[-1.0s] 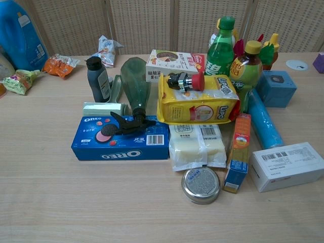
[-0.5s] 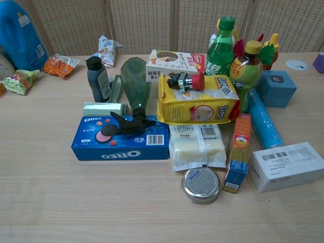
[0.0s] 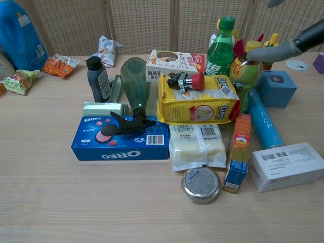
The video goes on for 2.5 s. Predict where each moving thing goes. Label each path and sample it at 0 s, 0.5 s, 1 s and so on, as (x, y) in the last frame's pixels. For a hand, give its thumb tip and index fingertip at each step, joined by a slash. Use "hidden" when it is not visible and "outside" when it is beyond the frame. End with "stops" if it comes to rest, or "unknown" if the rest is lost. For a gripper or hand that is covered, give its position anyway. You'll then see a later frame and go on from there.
robot hand: (248, 56)/(268, 5) (210, 85)/(193, 10) (194, 95)/(177, 32) (186, 98)/(171, 49) (187, 96)/(178, 60) (187, 94)/(186, 69)

